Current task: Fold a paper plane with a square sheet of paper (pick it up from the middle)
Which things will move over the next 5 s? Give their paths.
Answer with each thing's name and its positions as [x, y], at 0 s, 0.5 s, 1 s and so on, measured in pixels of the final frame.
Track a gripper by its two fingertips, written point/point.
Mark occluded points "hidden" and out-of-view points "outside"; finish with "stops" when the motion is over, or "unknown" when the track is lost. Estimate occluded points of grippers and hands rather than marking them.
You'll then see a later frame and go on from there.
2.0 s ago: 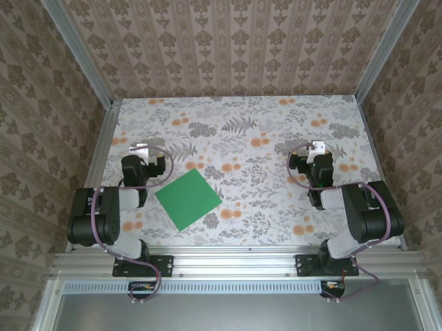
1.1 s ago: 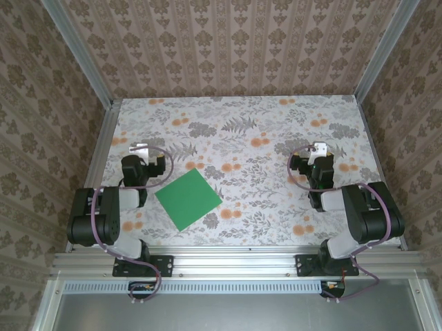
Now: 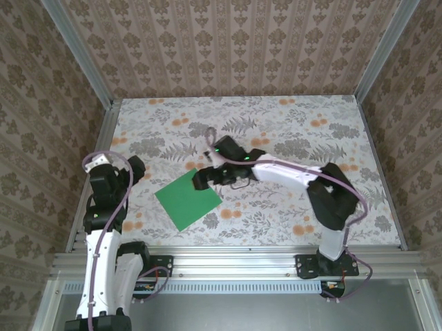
green square paper sheet: [188, 199] [190, 197] [209, 193] [257, 185] stops
robot's left gripper: [112, 175]/[133, 160] [121, 186]/[141, 171] [137, 187]/[155, 173] [172, 183]/[193, 177] [185, 177]/[207, 172] [199, 177]/[222, 173] stops
robot's right gripper: [195, 185]/[215, 182] [168, 198]/[188, 192] [192, 190]/[213, 186] [240, 179]/[262, 181] [247, 174]/[269, 170] [247, 185]/[268, 179] [247, 189]/[268, 183] [247, 189]/[267, 183] [247, 189]/[267, 184] [248, 188]/[266, 184] [250, 186]/[262, 183]

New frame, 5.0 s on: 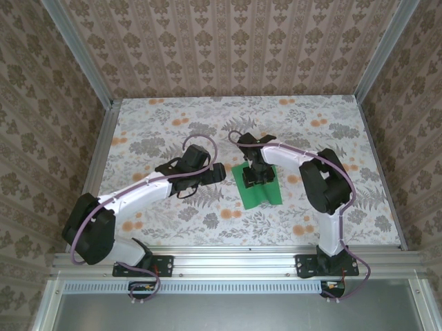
green square paper sheet: [257, 183] [234, 178] [235, 183] [240, 185] [243, 185] stops
robot's left gripper: [197, 177]/[220, 172] [183, 175]/[205, 166] [187, 174]/[209, 167] [198, 177]/[216, 172] [204, 175]/[215, 172] [210, 176]/[219, 174] [215, 177]/[222, 175] [216, 178]/[223, 176] stops
robot's right gripper: [250, 186]/[262, 183] [232, 176]/[241, 177] [233, 184]/[242, 186] [239, 185]/[250, 189] [248, 187]/[261, 189] [249, 186]/[260, 188] [247, 190]/[258, 190] stops

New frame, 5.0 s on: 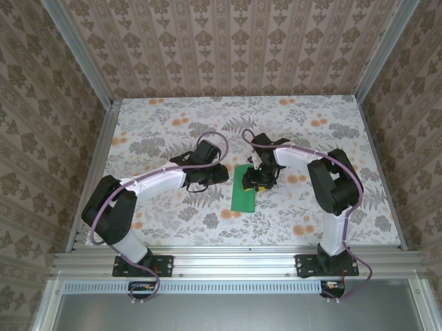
robot's left gripper: [218, 178]/[225, 176] [219, 177]/[225, 176] [224, 180]/[228, 179] [231, 184]/[232, 184] [236, 183]/[237, 183] [235, 186]/[236, 186] stops
robot's right gripper: [246, 190]/[256, 190] [246, 190]/[256, 191] [246, 190]/[257, 190] [246, 190]/[257, 190] [246, 190]/[257, 191] [246, 190]/[257, 191] [250, 185]/[262, 186] [244, 179]/[246, 180] [247, 189]/[250, 191] [248, 188]/[252, 190] [250, 198]/[253, 200]

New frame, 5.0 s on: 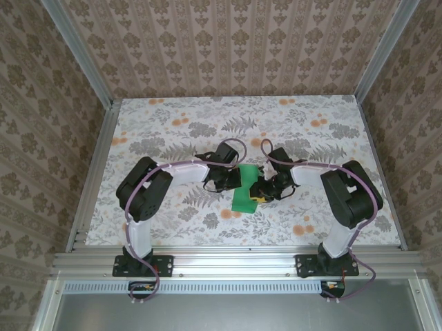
robot's right gripper: [250, 198]/[253, 200] [247, 198]/[251, 200] [247, 204]/[251, 206] [246, 209]/[250, 211] [247, 210]/[251, 212] [248, 211]/[252, 213] [248, 192]/[251, 193] [250, 183]/[253, 184] [250, 183]/[254, 185] [249, 169]/[253, 171] [252, 177]/[256, 178]

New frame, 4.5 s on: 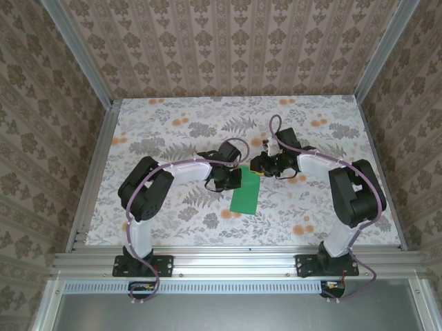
robot's right gripper: [249, 169]/[253, 171] [252, 177]/[256, 178] [252, 165]/[256, 167] [253, 172]/[257, 174] [254, 168]/[258, 170] [255, 168]/[258, 170] [254, 167]/[257, 170] [256, 172]/[259, 173] [257, 169]/[260, 171] [259, 170]/[262, 172] [257, 180]/[260, 182]

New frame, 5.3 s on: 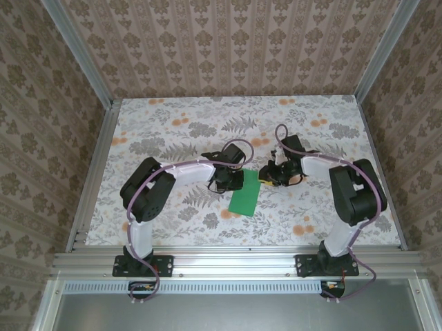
robot's left gripper: [237, 188]/[237, 188] [237, 188]/[237, 188] [237, 188]/[237, 188] [237, 188]/[237, 188] [237, 188]/[237, 188] [237, 188]/[237, 188] [237, 189]/[237, 189] [231, 183]/[237, 182] [213, 188]/[224, 184] [216, 188]/[227, 184] [220, 189]/[232, 185]
robot's right gripper: [258, 180]/[262, 181] [255, 189]/[258, 191] [253, 199]/[256, 201] [250, 201]/[254, 203] [250, 205]/[254, 207] [250, 213]/[253, 215] [249, 215]/[253, 217] [252, 192]/[259, 194] [250, 190]/[258, 192] [249, 193]/[257, 195] [250, 194]/[258, 195]

